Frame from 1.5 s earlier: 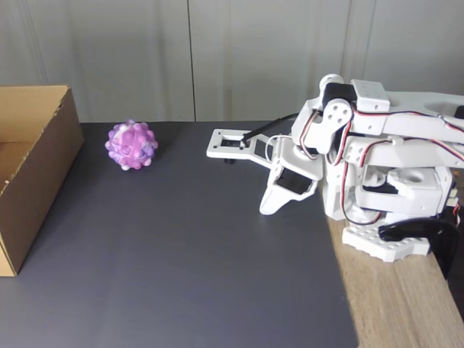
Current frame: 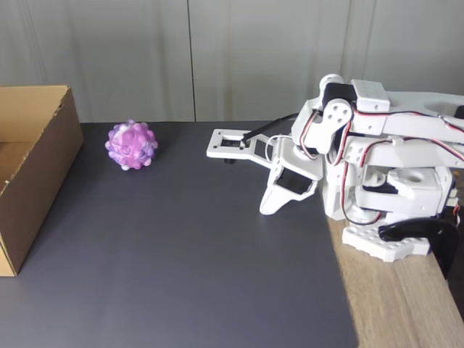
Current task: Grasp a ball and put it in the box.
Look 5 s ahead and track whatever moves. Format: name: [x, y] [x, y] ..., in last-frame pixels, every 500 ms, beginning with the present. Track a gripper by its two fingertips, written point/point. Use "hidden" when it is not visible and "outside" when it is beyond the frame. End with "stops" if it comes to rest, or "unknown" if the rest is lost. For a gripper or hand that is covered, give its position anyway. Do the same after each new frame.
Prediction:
gripper: [164, 120]/[164, 120] [164, 120]/[164, 120] [164, 120]/[164, 120] [164, 118]/[164, 118] [164, 98]/[164, 98] [166, 27]/[166, 27] outside outside outside outside/[84, 32] [86, 10]/[92, 61]

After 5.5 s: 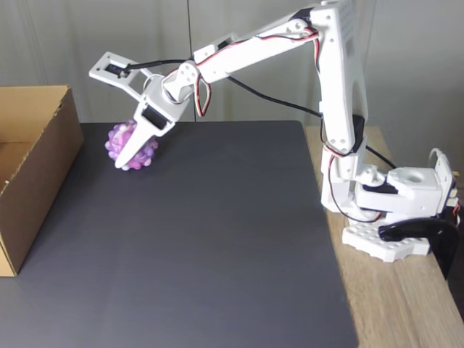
pink-purple bumpy ball: [131, 145] [127, 144] [130, 135] [115, 86] [40, 30] hidden hidden hidden hidden hidden hidden
gripper: [81, 27]/[89, 81] [73, 38]/[78, 77] [71, 33]/[74, 58] outside outside outside outside outside outside outside outside

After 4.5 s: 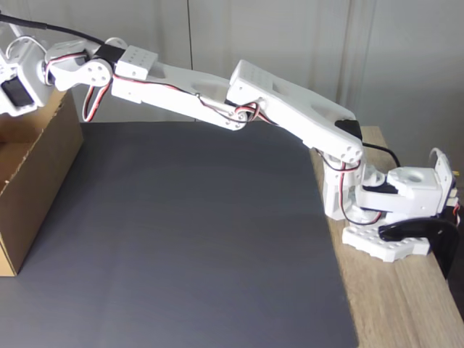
gripper: outside outside outside outside outside outside outside [136, 16]/[136, 16] [160, 21]/[160, 21] [163, 54]/[163, 54] [163, 80]/[163, 81]

